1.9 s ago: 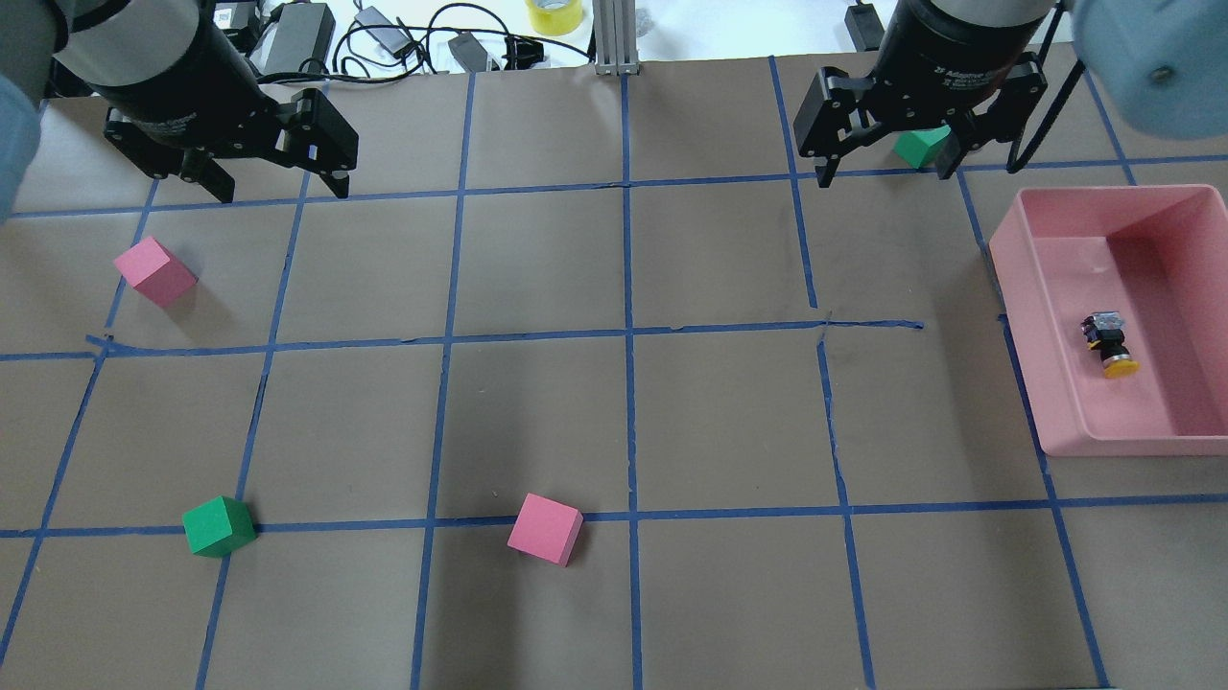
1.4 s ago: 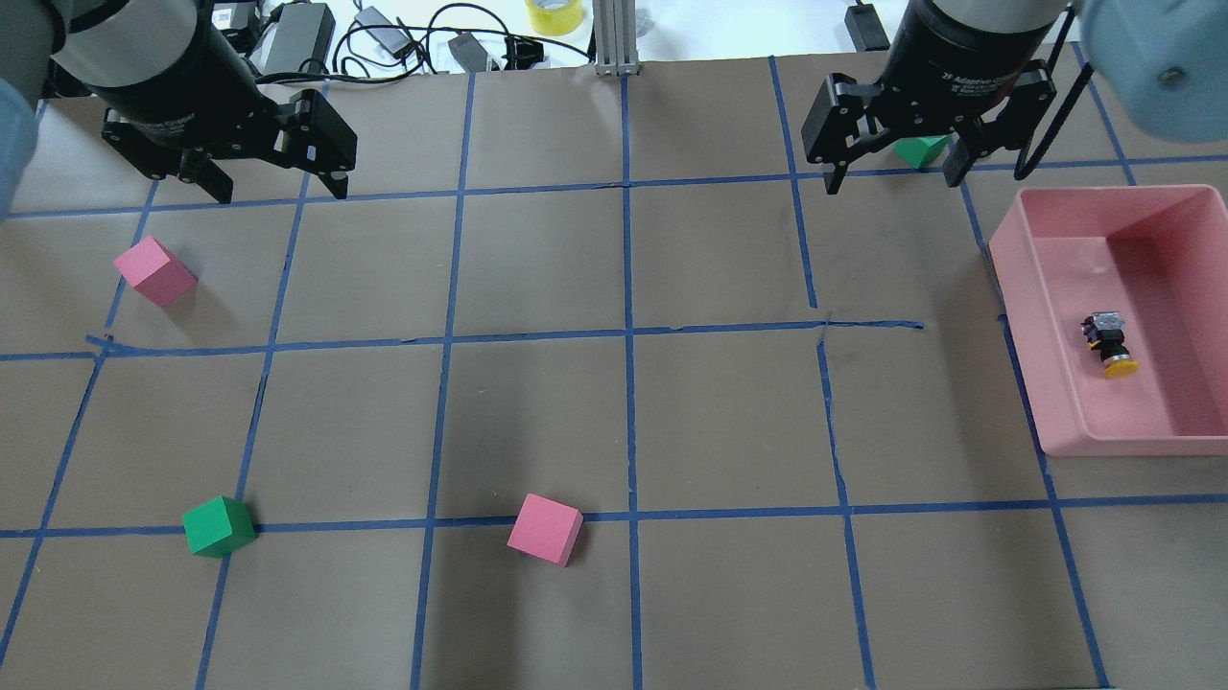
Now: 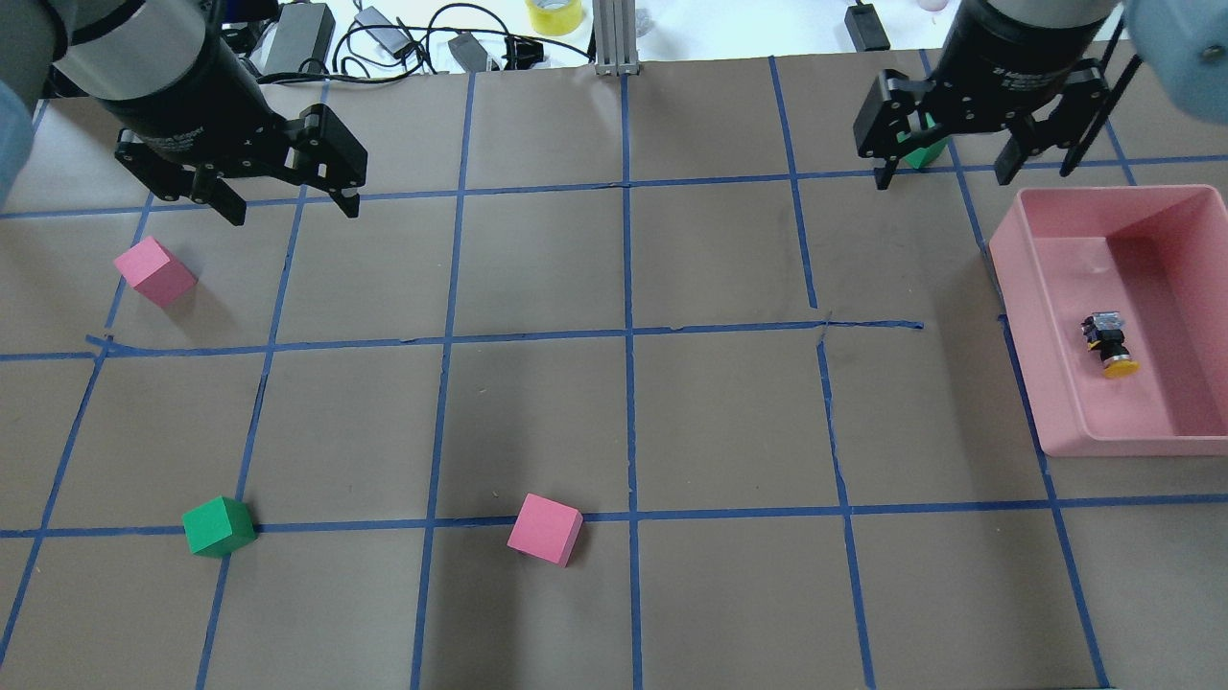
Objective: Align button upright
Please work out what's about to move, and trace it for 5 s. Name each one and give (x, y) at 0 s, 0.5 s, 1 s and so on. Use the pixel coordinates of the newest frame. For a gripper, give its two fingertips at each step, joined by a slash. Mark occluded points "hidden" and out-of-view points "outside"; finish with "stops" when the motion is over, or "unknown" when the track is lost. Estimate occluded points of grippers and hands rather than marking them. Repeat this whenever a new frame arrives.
yellow-capped black push button: (1109, 343) (1109, 343) (1109, 343) (1109, 343) (1109, 343) (1110, 344) (1110, 344) (1117, 342) (1158, 311) (1149, 246) (909, 232)
robot's right gripper: (883, 181)/(994, 176) (1044, 181)/(1155, 175) (1118, 247)/(1212, 240) (1101, 295)/(1181, 289) (1079, 314)/(1154, 309) (1075, 331)/(1148, 327) (1085, 341)/(1147, 336) (1103, 340)/(1135, 338) (1151, 306)/(1186, 304) (1131, 234)/(1169, 230) (892, 217)/(929, 215)

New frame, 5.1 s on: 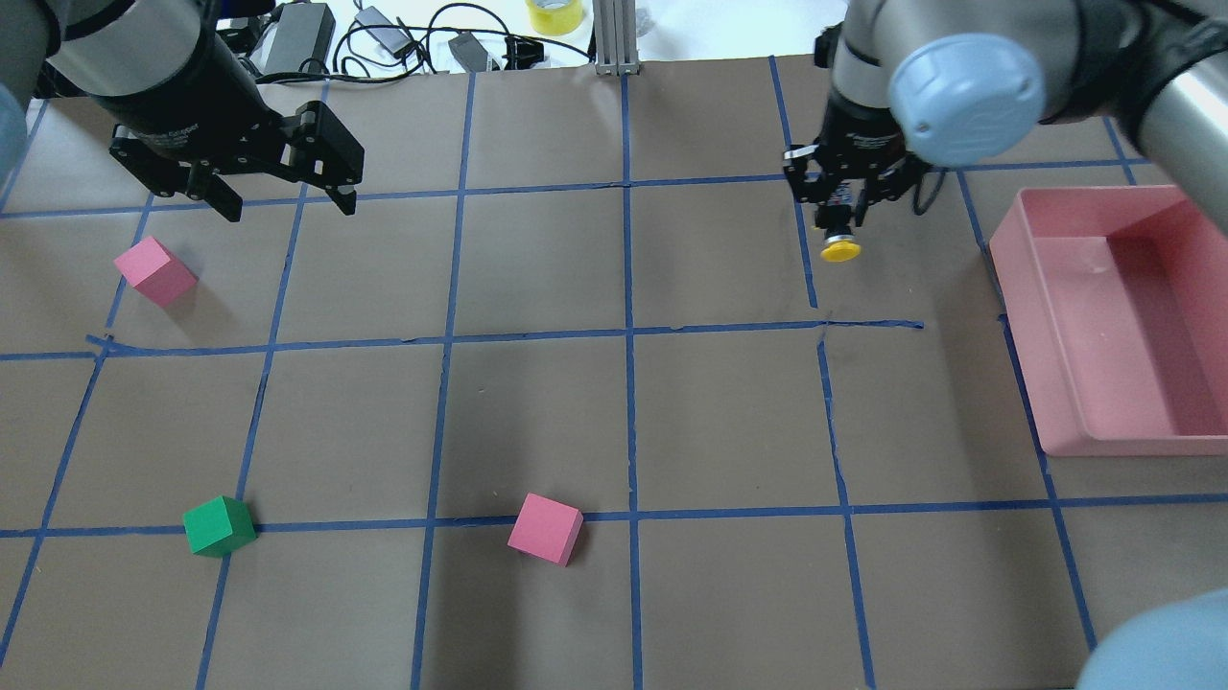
yellow-capped black push button: (838, 228) (681, 237) (615, 261) (605, 269) (612, 281) stops
robot's left gripper: (242, 214)/(349, 206) (243, 217)/(349, 210) (243, 218)/(349, 211) (245, 218)/(351, 211) (256, 213)/(359, 208) (272, 203)/(371, 198) (293, 208)/(388, 203) (358, 213)/(443, 210) (443, 217)/(521, 212) (503, 228)/(576, 222) (540, 254)/(607, 248)
robot's right gripper: (821, 220)/(855, 220) (669, 230)/(699, 232) (603, 254)/(631, 257) (592, 263)/(619, 265) (598, 275)/(624, 276) (583, 265)/(640, 268) (609, 221)/(683, 225) (777, 182)/(865, 170) (854, 187)/(953, 165) (852, 184)/(953, 164) (849, 178)/(955, 169)

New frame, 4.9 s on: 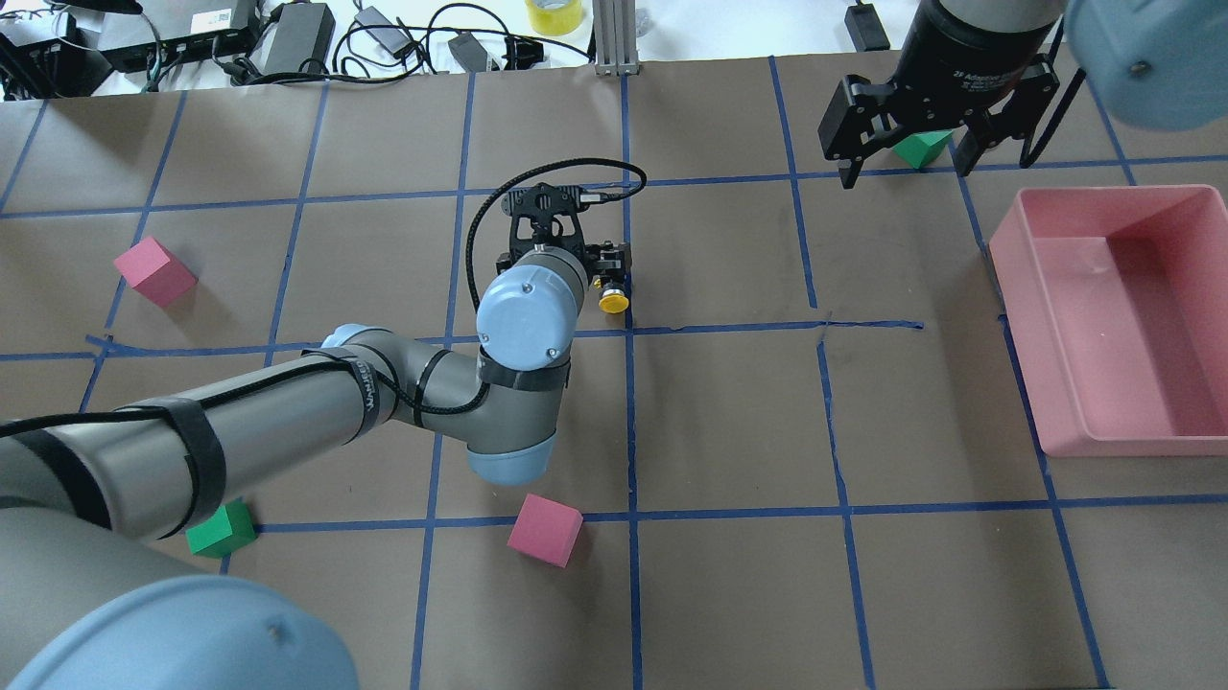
robot's left gripper: (534, 249)/(602, 243) (558, 267)/(622, 260) (573, 280)/(636, 274) (583, 286)/(643, 282) (595, 286)/(628, 284) (597, 283)/(625, 282) (602, 250)/(631, 249) (593, 240)/(622, 240) (584, 274)/(614, 273) (583, 285)/(614, 282) (597, 288)/(626, 283)
robot's right gripper: (849, 179)/(954, 168) (850, 180)/(957, 171) (852, 180)/(959, 171) (854, 180)/(961, 171) (857, 180)/(964, 170) (857, 179)/(964, 169) (859, 177)/(966, 168) (872, 179)/(981, 167) (869, 178)/(979, 167) (840, 194)/(947, 188) (839, 200)/(946, 193)

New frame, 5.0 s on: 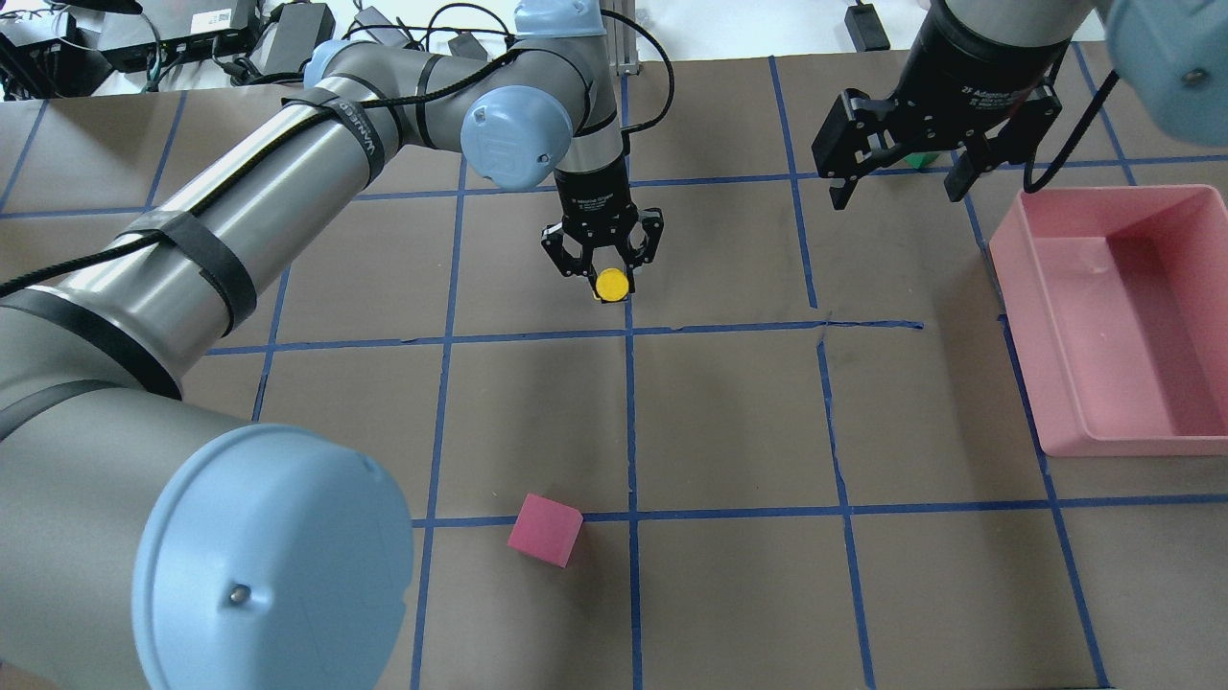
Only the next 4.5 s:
yellow-capped black push button: (612, 288) (620, 308) stops
robot's left gripper: (597, 289)/(626, 284) (609, 315)/(638, 307) (609, 321)/(636, 310) (603, 318)/(641, 302) (559, 278)/(622, 245) (448, 212)/(528, 195) (327, 186)/(420, 192) (262, 151)/(362, 169) (259, 133)/(362, 138) (266, 150)/(369, 148)

